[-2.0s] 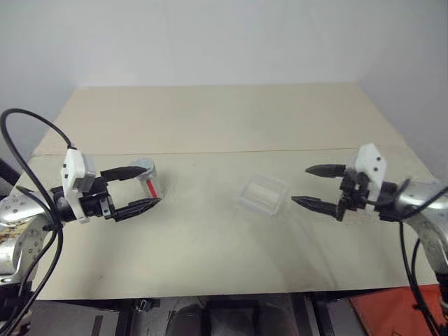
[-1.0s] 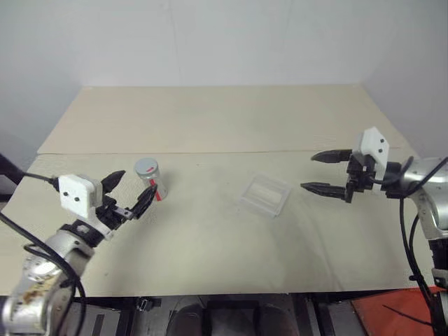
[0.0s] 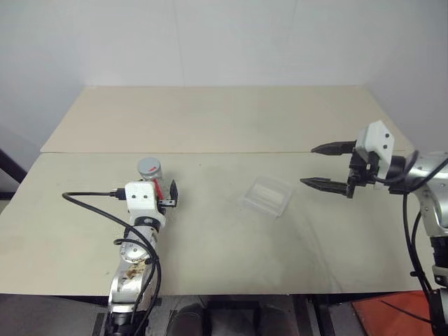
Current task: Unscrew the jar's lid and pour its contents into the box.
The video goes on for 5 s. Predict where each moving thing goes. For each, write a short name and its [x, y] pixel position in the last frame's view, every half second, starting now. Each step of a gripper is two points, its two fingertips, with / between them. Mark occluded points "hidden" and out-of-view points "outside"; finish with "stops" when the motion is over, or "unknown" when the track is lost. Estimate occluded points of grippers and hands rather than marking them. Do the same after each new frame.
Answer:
silver jar with red stripe: [153, 179] [153, 179] [153, 179] [158, 177] [158, 169] [157, 164] [191, 171] [215, 165] [218, 166] [221, 168] [223, 169]
gray lid with red mark: [149, 167] [149, 167] [149, 167] [154, 164] [154, 155] [153, 147] [189, 152] [214, 147] [217, 148] [220, 150] [222, 151]
left gripper: [140, 179]/[174, 179] [139, 170]/[172, 169] [139, 169]/[171, 167] [146, 165]/[169, 163] [147, 155]/[169, 154] [153, 147]/[173, 155] [203, 155]/[210, 172] [230, 150]/[234, 167] [233, 152]/[237, 169] [237, 154]/[240, 172] [239, 155]/[242, 173]
right gripper: [311, 150]/[300, 180] [312, 150]/[301, 179] [314, 147]/[303, 177] [316, 147]/[305, 178] [311, 145]/[300, 177] [295, 140]/[283, 170] [289, 141]/[278, 169] [264, 129]/[250, 157] [244, 131]/[232, 160] [225, 134]/[213, 163] [214, 135]/[202, 165]

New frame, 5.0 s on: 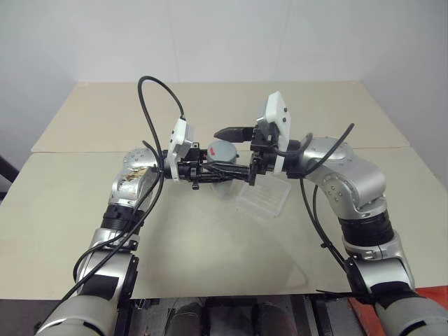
silver jar with red stripe: [223, 169] [223, 169] [223, 178] [218, 175] [213, 168] stops
gray lid with red mark: [222, 151] [222, 152] [223, 163] [217, 160] [211, 150] [214, 151] [215, 150] [209, 153] [212, 151] stops
left gripper: [239, 155]/[242, 173] [239, 155]/[242, 174] [240, 170]/[242, 188] [235, 164]/[237, 182] [228, 154]/[230, 172] [231, 155]/[232, 174] [232, 154]/[233, 173] [227, 157]/[229, 175] [229, 156]/[232, 174] stops
right gripper: [214, 135]/[202, 165] [213, 141]/[206, 162] [208, 154]/[212, 181] [199, 148]/[205, 179] [232, 136]/[220, 167] [211, 133]/[195, 160] [207, 136]/[197, 163] [235, 134]/[227, 158] [216, 132]/[210, 162] [203, 130]/[195, 159] [218, 131]/[210, 158]

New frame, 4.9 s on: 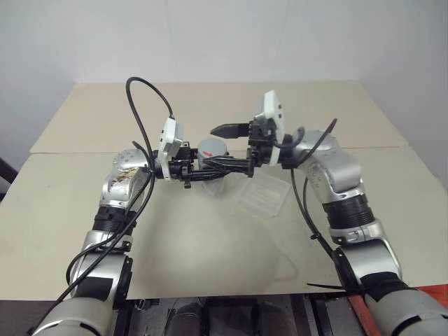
right gripper: [210, 132]/[202, 160] [238, 127]/[228, 152] [216, 129]/[206, 158] [202, 128]/[191, 155] [216, 130]/[206, 158] [241, 127]/[230, 154] [217, 126]/[205, 154] [208, 125]/[196, 152] [218, 127]/[206, 154] [241, 123]/[228, 148] [232, 122]/[219, 148]

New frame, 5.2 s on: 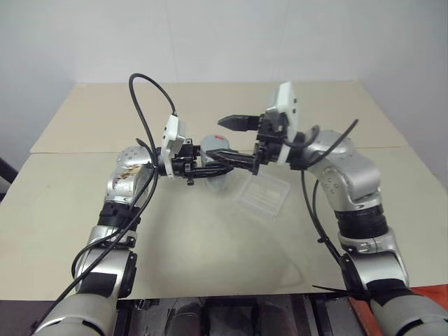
silver jar with red stripe: [216, 164] [216, 163] [215, 162] [213, 161] [213, 163] [216, 164] [216, 165] [216, 165] [215, 165] [215, 167] [213, 174]
gray lid with red mark: [215, 146] [215, 145] [213, 144] [211, 143] [212, 145] [215, 146] [215, 146] [215, 146] [214, 146] [217, 141] [248, 127]
left gripper: [232, 150]/[234, 168] [231, 149]/[234, 168] [229, 148]/[232, 166] [228, 148]/[231, 166] [229, 150]/[231, 168] [231, 151]/[234, 169] [231, 151]/[234, 169] [231, 151]/[234, 169] [230, 151]/[233, 169] [230, 154]/[232, 172] [229, 161]/[231, 179]
right gripper: [217, 123]/[206, 152] [209, 125]/[197, 153] [217, 126]/[205, 153] [232, 125]/[220, 152] [244, 122]/[231, 148] [221, 125]/[208, 153] [212, 129]/[200, 157] [210, 131]/[198, 159] [208, 131]/[198, 158] [211, 128]/[202, 149] [243, 113]/[232, 132]

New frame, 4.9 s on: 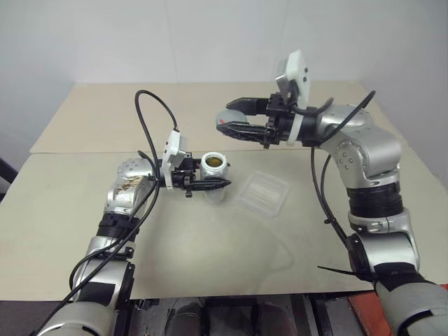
silver jar with red stripe: [214, 177] [210, 163] [214, 162] [214, 159] [253, 121] [281, 155] [264, 149] [230, 148] [211, 162] [209, 168] [206, 171]
gray lid with red mark: [232, 121] [312, 152] [315, 181] [311, 183] [323, 187] [323, 187] [321, 186] [319, 186] stops
left gripper: [230, 165]/[232, 182] [224, 148]/[228, 165] [227, 147]/[232, 164] [227, 144]/[233, 160] [269, 118]/[276, 107] [297, 167]/[302, 162] [275, 149]/[283, 152] [232, 130]/[245, 143] [209, 147]/[226, 156] [204, 155]/[224, 164] [197, 162]/[224, 174]
right gripper: [225, 106]/[216, 127] [313, 141]/[298, 153] [318, 171]/[304, 175] [323, 176]/[302, 190] [311, 181]/[298, 200] [313, 178]/[299, 195] [311, 175]/[297, 194] [312, 169]/[298, 191] [318, 164]/[304, 189] [318, 166]/[304, 190] [317, 167]/[303, 192]

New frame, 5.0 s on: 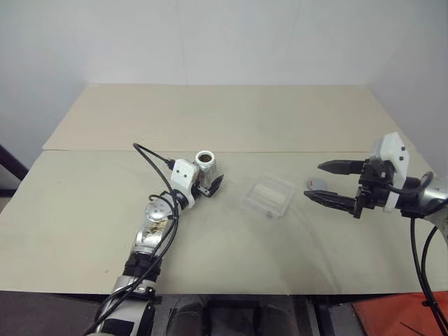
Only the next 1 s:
left gripper: [197, 162]/[224, 174] [177, 165]/[194, 189] [167, 154]/[177, 186]
right gripper: [317, 167]/[303, 192] [322, 170]/[307, 196] [326, 172]/[311, 200]

